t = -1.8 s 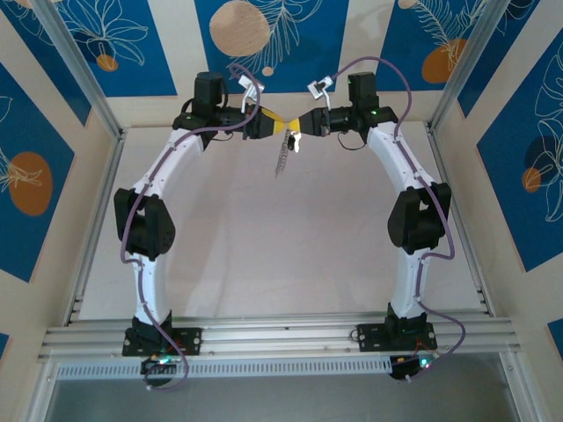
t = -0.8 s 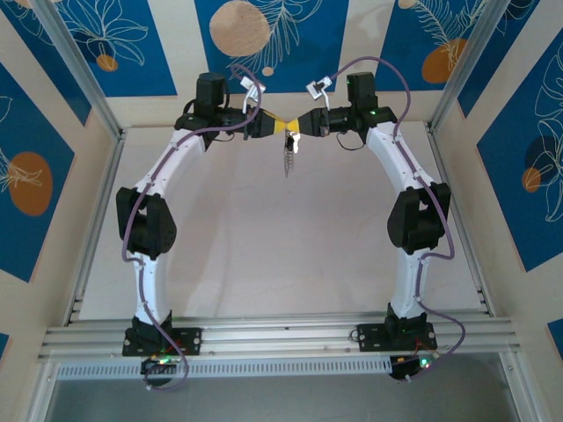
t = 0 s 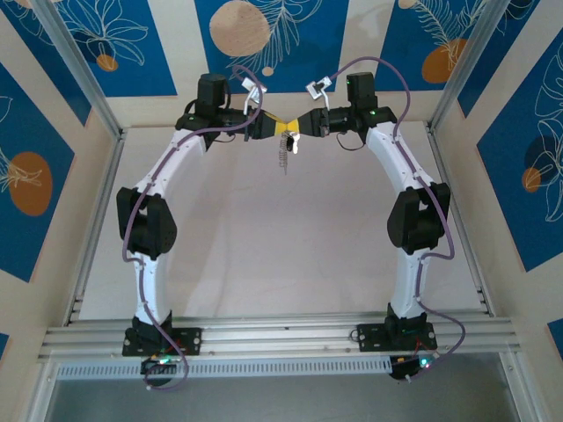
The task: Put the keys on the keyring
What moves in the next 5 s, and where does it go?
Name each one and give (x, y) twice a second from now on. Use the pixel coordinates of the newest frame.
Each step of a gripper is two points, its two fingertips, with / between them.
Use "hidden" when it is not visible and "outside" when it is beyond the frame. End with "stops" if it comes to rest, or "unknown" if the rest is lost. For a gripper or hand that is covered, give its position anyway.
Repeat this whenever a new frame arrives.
metal keyring holder plate: (284, 152) (288, 151) (291, 150) (291, 146) (287, 140) (288, 138) (288, 136) (281, 134) (273, 133) (265, 131) (266, 131)
key with black tag: (293, 143) (295, 141) (297, 139) (297, 134) (296, 128) (295, 126) (295, 125) (288, 126) (281, 127) (273, 127) (274, 127)
robot's left gripper: (287, 128)/(287, 128) (288, 127)/(288, 127) (291, 129)/(291, 129) (290, 115)/(291, 115) (290, 109)/(290, 109) (290, 109)/(290, 109) (289, 105)/(289, 105) (282, 107)/(282, 107) (277, 108)/(277, 108) (274, 106)/(274, 106) (273, 104)/(273, 104)
robot's right gripper: (286, 127)/(286, 127) (287, 126)/(287, 126) (292, 125)/(293, 125) (301, 128)/(304, 128) (301, 124)/(304, 123) (293, 124)/(295, 122) (293, 123)/(293, 123) (289, 124)/(289, 124) (282, 126)/(282, 126) (272, 125)/(272, 125) (273, 123)/(273, 123)

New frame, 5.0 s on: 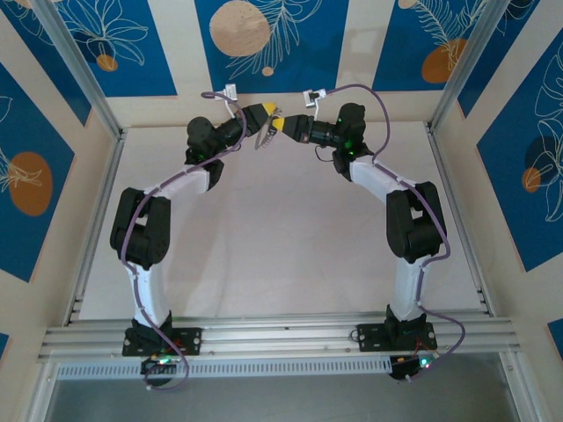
metal keyring holder plate: (266, 131) (272, 132) (277, 130) (281, 132) (285, 135) (289, 138) (293, 143) (297, 150) (298, 161) (294, 163) (292, 161)
key with black tag: (274, 127) (278, 120) (282, 118) (286, 119) (290, 122) (293, 125) (296, 131) (299, 139) (301, 151) (297, 152) (296, 150)
robot's left gripper: (273, 104)/(273, 104) (275, 105)/(275, 105) (278, 99)/(278, 99) (285, 103)/(285, 103) (289, 105)/(289, 105) (291, 105)/(291, 105) (294, 106)/(294, 106) (290, 115)/(291, 117) (284, 128)/(286, 133) (287, 135)/(288, 140) (291, 131)/(291, 135)
robot's right gripper: (273, 123)/(273, 123) (274, 125)/(275, 126) (310, 133)/(312, 136) (303, 105)/(305, 106) (297, 103)/(299, 104) (295, 104)/(296, 104) (296, 105)/(296, 105) (297, 122)/(297, 122) (300, 132)/(300, 132) (296, 133)/(296, 133) (293, 131)/(293, 131)

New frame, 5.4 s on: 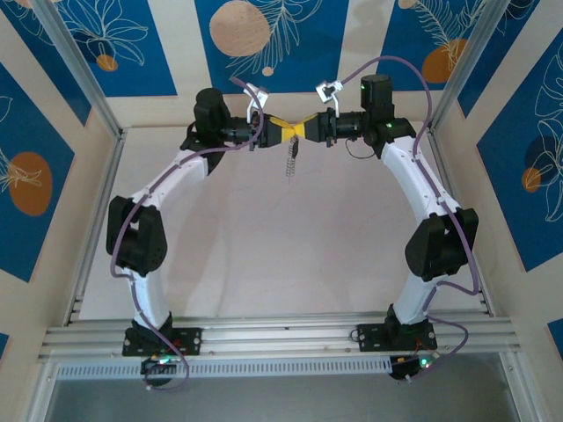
key with black tag: (295, 149) (296, 147) (302, 150) (300, 149) (299, 148) (298, 147) (300, 146) (306, 144) (308, 140) (306, 136) (304, 143)
robot's right gripper: (293, 129)/(293, 129) (294, 127)/(294, 127) (314, 129)/(316, 128) (303, 152)/(307, 150) (299, 153)/(303, 149) (296, 150)/(298, 148) (301, 149)/(301, 149) (307, 149)/(307, 149) (311, 139)/(311, 139) (307, 138)/(307, 138) (306, 147)/(306, 147)

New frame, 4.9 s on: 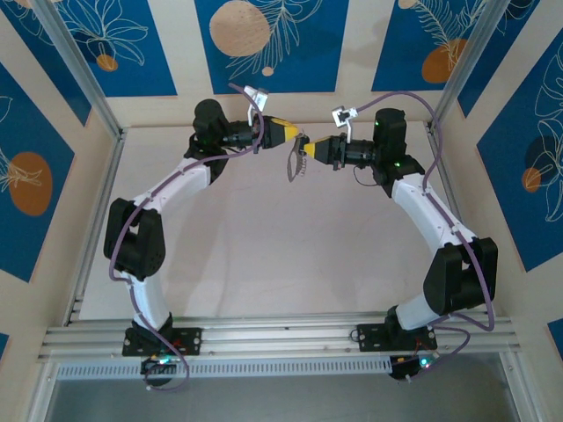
metal keyring holder plate: (296, 159) (298, 159) (299, 161) (299, 161) (294, 168) (289, 182) (289, 194) (293, 202) (296, 215) stops
key with black tag: (304, 145) (305, 134) (306, 134) (305, 137) (301, 151) (295, 180) (296, 200) (304, 213) (307, 241) stops
robot's left gripper: (296, 130)/(296, 130) (296, 130)/(296, 130) (295, 130)/(295, 132) (275, 127)/(278, 131) (262, 131)/(266, 135) (256, 144)/(261, 148) (251, 149)/(256, 153) (252, 151)/(257, 155) (251, 169)/(256, 173) (220, 171)/(243, 181) (172, 196)/(206, 201)
robot's right gripper: (306, 147)/(306, 147) (308, 136)/(308, 136) (308, 135)/(308, 135) (308, 140)/(308, 140) (303, 141)/(303, 141) (299, 169)/(299, 169) (297, 202)/(298, 202) (305, 215)/(305, 215) (303, 245)/(314, 244) (333, 212)/(356, 213) (370, 196)/(398, 209)

